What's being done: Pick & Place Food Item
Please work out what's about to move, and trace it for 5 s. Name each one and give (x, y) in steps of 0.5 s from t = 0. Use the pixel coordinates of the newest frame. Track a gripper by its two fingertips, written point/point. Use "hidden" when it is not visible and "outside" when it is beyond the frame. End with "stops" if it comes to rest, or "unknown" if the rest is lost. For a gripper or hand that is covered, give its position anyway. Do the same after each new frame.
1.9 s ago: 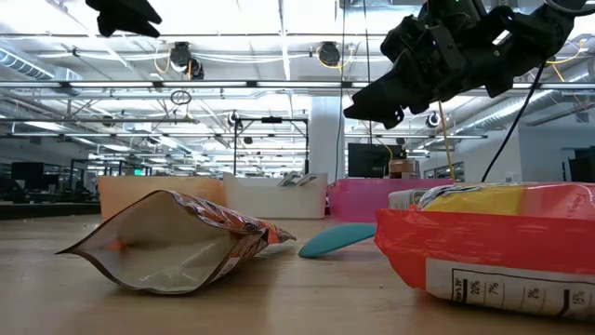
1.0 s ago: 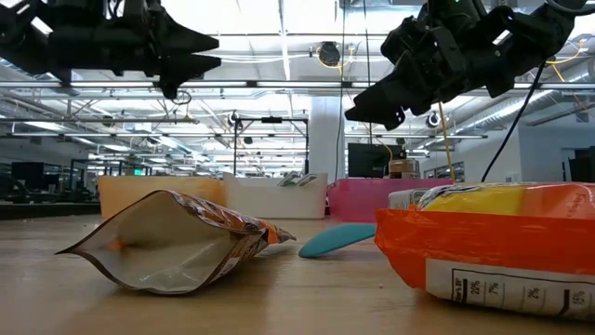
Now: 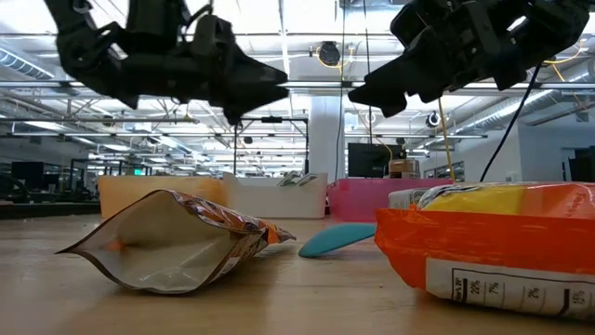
metal spoon: hidden hidden hidden hidden hidden hidden hidden hidden hidden (588, 117) (549, 54)
robot's left gripper: (290, 92)/(289, 77) (317, 131)/(318, 123) (328, 99)/(325, 83) (314, 121)/(310, 108) (299, 139)/(294, 128) (301, 141)/(298, 136) (311, 136)/(313, 133) (311, 136)/(314, 134) (311, 136)/(314, 133) (311, 136)/(315, 132) (314, 119)/(311, 114)
robot's right gripper: (364, 85)/(350, 100) (380, 110)/(363, 122) (438, 68)/(399, 84) (490, 107)/(459, 120) outside/(568, 163) outside outside outside outside outside (586, 84)/(586, 84)

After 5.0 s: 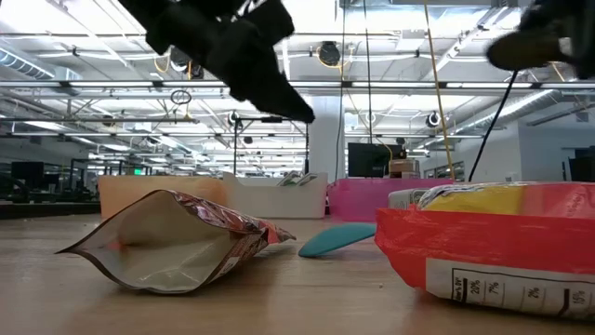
metal spoon: (549, 54) (442, 47) (410, 45) (393, 45) (387, 47) (381, 49) (378, 50) (365, 59) (321, 20) (288, 35) (284, 40)
robot's left gripper: (314, 119)/(311, 114) (331, 35)/(325, 37) (335, 12)/(333, 10) outside outside (348, 1)/outside outside (339, 8)/(339, 8) outside (271, 10)/(271, 10) (253, 15)/(253, 15)
robot's right gripper: (586, 84)/(586, 84) (438, 59)/(438, 59) (398, 52)/(398, 52) (388, 60)/(388, 60) (376, 49)/(376, 49) (375, 50)/(375, 50) (370, 42)/(368, 44) (394, 47)/(379, 62) (395, 49)/(377, 62) (361, 83)/(355, 87) (379, 56)/(373, 64)

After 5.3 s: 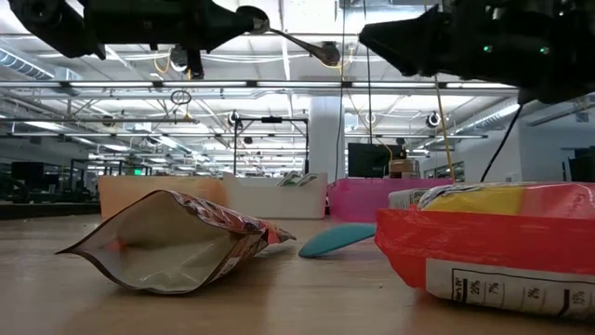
metal spoon: (285, 36) (288, 25) (287, 25) (287, 30) (284, 34) (275, 57) (280, 113) (274, 156) (278, 170) (275, 174) (272, 188)
robot's left gripper: (254, 22)/(254, 21) (255, 11)/(255, 10) (255, 12)/(255, 11) (256, 14)/(256, 10) (257, 15)/(256, 1) outside outside outside outside stops
robot's right gripper: (362, 36)/(360, 43) (322, 43)/(325, 50) (322, 41)/(323, 44) (322, 52)/(322, 52) (322, 58)/(322, 58) (317, 59)/(317, 59) (319, 107)/(319, 107) (301, 143)/(301, 143) (304, 152)/(304, 152) (305, 158)/(305, 158) (306, 175)/(306, 175)

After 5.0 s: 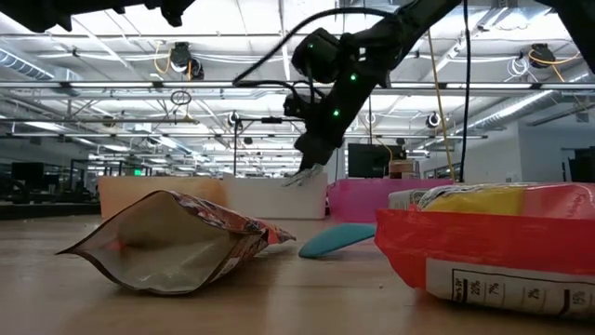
robot's left gripper: outside outside outside outside outside (258, 22)/(255, 0) (259, 11)/outside outside (253, 47)/(236, 8) (229, 147)/(214, 109) (260, 186)/(244, 155)
robot's right gripper: (306, 175)/(306, 175) (306, 180)/(306, 180) (302, 163)/(306, 158) (311, 84)/(316, 84) (296, 54)/(297, 61) (321, 8)/(319, 19) (325, 72)/(321, 76) (328, 77)/(322, 87) (338, 101)/(329, 109) (361, 99)/(345, 105) (389, 51)/(370, 64)

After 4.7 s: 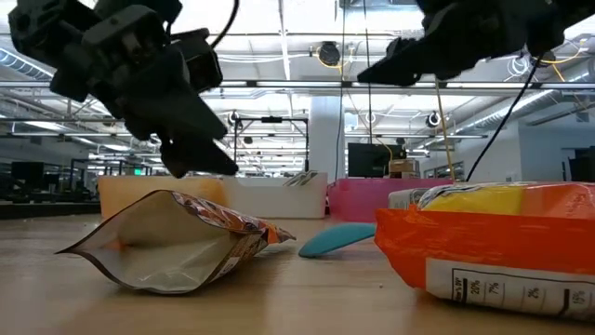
orange taco mix packet: (177, 241) (177, 241) (177, 241) (177, 241) (177, 241) (176, 241) (181, 236) (184, 229) (218, 214) (294, 186) (324, 176)
robot's left gripper: (235, 170)/(222, 134) (261, 194)/(246, 167) (233, 218)/(219, 190) (231, 247)/(216, 214) (205, 255)/(183, 213) (191, 263)/(173, 230) (180, 264)/(172, 253) (195, 244)/(194, 243) (262, 165)/(262, 165) (296, 124)/(296, 124) (312, 125)/(312, 125)
robot's right gripper: (377, 74)/(359, 84) (392, 58)/(372, 70) (391, 58)/(372, 71) (391, 57)/(372, 71) (391, 58)/(372, 72) (391, 58)/(372, 72) (391, 58)/(372, 72) (391, 59)/(372, 72) (390, 59)/(371, 72) (380, 66)/(370, 77) (384, 67)/(373, 81)

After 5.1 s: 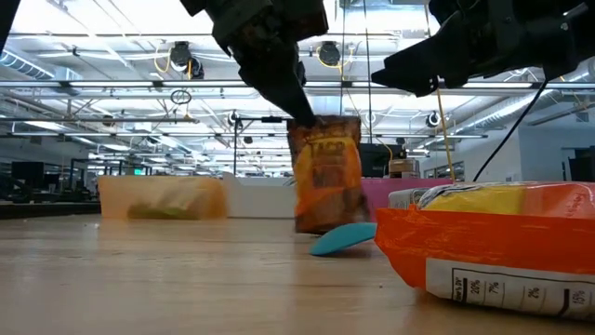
orange taco mix packet: (327, 174) (335, 160) (342, 146) (348, 135) (346, 135) (345, 141) (349, 114) (351, 87) (354, 96) (357, 118) (354, 135)
robot's left gripper: (311, 122)/(311, 122) (320, 87)/(320, 87) (326, 86)/(326, 85) (326, 87)/(326, 87) (331, 83)/(331, 82) (323, 61)/(323, 58) outside outside (243, 49)/(242, 45) (237, 48)/(235, 44) (237, 49)/(235, 45)
robot's right gripper: (383, 69)/(373, 83) (364, 69)/(352, 88) (343, 75)/(333, 98) (339, 82)/(335, 95) (336, 93)/(336, 93) (336, 103)/(336, 103) (344, 77)/(344, 77) (356, 43)/(356, 43) (354, 62)/(354, 62) (360, 88)/(360, 88) (352, 114)/(352, 114)

